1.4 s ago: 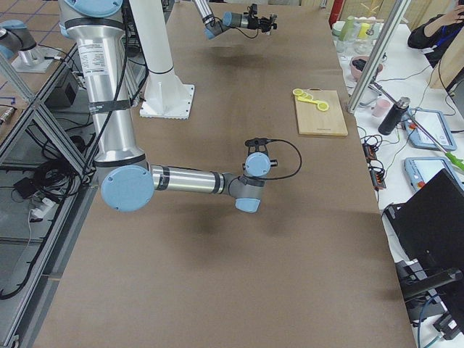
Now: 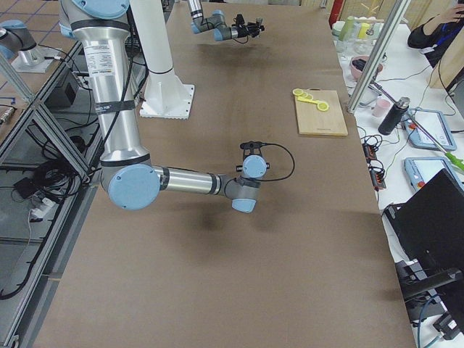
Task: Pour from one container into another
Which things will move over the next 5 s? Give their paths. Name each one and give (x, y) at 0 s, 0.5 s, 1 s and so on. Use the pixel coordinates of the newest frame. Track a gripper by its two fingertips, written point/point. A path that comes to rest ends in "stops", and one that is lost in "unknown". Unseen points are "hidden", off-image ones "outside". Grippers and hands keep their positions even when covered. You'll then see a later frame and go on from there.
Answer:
robot's left gripper: (265, 27)/(266, 29) (264, 26)/(265, 27) (263, 26)/(264, 27) (263, 26)/(264, 28) (260, 24)/(264, 30) (259, 19)/(263, 25) (257, 18)/(259, 24) (254, 23)/(256, 30) (253, 41)/(254, 51) (260, 50)/(256, 59) (276, 46)/(272, 55)
robot's right gripper: (248, 168)/(258, 167) (247, 168)/(258, 167) (243, 168)/(262, 166) (241, 165)/(260, 165) (243, 161)/(262, 163) (255, 154)/(274, 160) (281, 154)/(298, 167) (302, 165)/(316, 183) (305, 187)/(312, 207) (289, 200)/(288, 222) (273, 212)/(268, 234)

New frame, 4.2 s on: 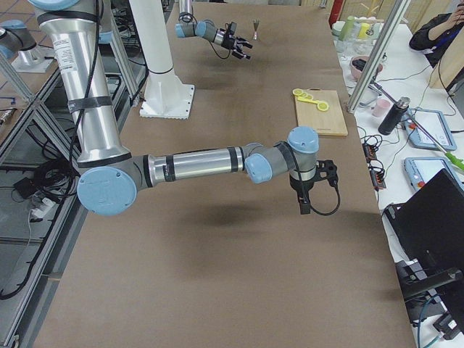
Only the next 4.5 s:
robot's left gripper: (254, 47)/(252, 57) (267, 49)/(262, 58) (281, 43)/(277, 51) (284, 27)/(284, 34) (275, 6)/(275, 13) outside outside outside stops
robot's right gripper: (299, 192)/(304, 213) (283, 204)/(281, 227) (270, 214)/(264, 236) (264, 223)/(256, 246) (260, 226)/(253, 250) (257, 222)/(251, 245) (255, 222)/(248, 244) (255, 223)/(247, 245) stops

